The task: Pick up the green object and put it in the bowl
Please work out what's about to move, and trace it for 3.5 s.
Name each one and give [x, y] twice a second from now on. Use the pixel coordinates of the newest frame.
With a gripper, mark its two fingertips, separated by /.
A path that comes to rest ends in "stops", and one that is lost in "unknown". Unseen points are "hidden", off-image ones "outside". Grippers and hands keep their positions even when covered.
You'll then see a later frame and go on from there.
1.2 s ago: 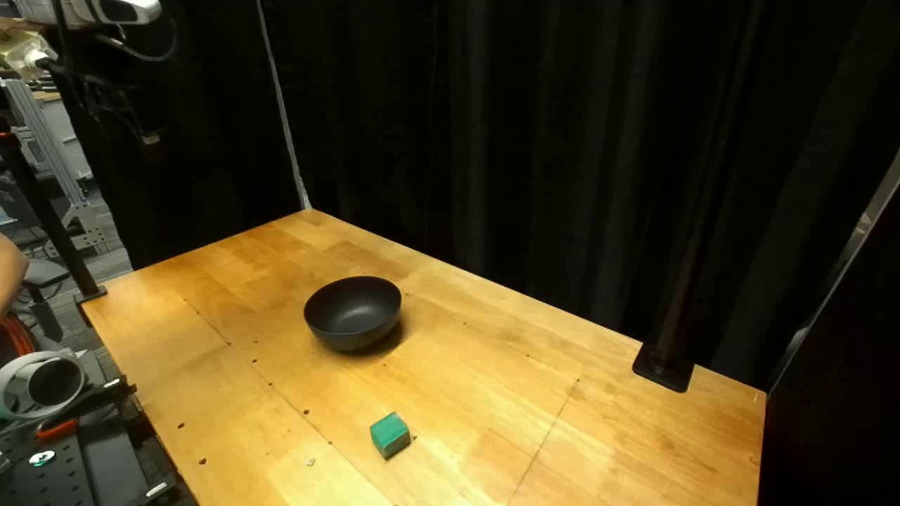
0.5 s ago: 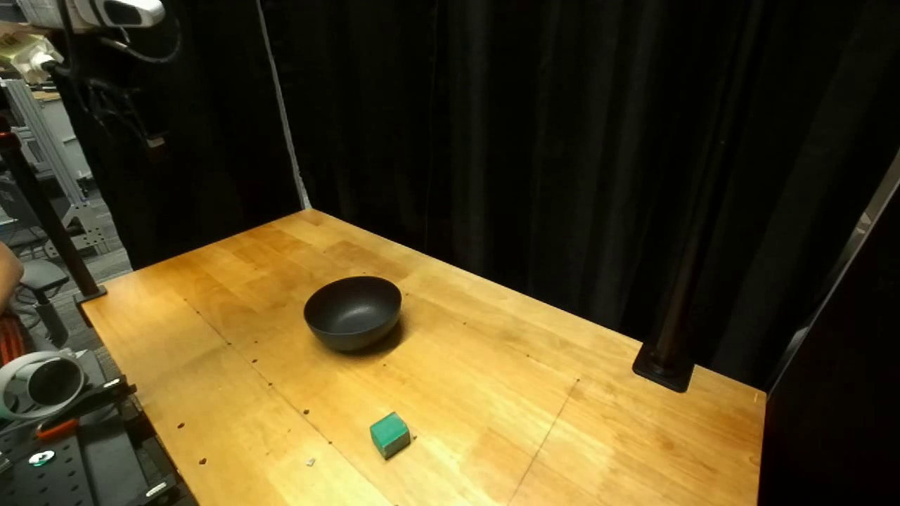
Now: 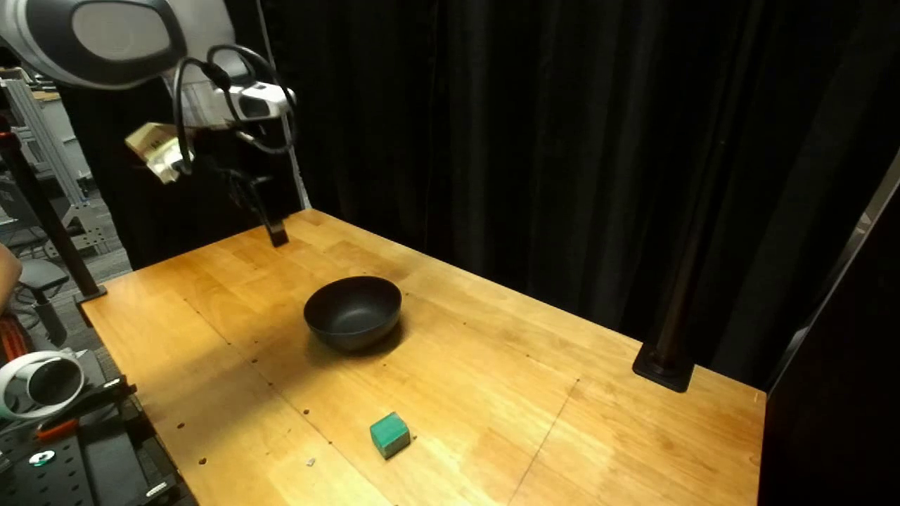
green block: [390, 434] [390, 434] [390, 434] [390, 434] [390, 436] [382, 427] [358, 336] [348, 319]
gripper: [285, 247]/[261, 230] [340, 358]/[330, 323] [382, 405]/[376, 361] [403, 440]/[398, 391] [397, 462]/[393, 415] [391, 447]/[390, 421] [369, 350]/[366, 331] [352, 288]/[347, 272]

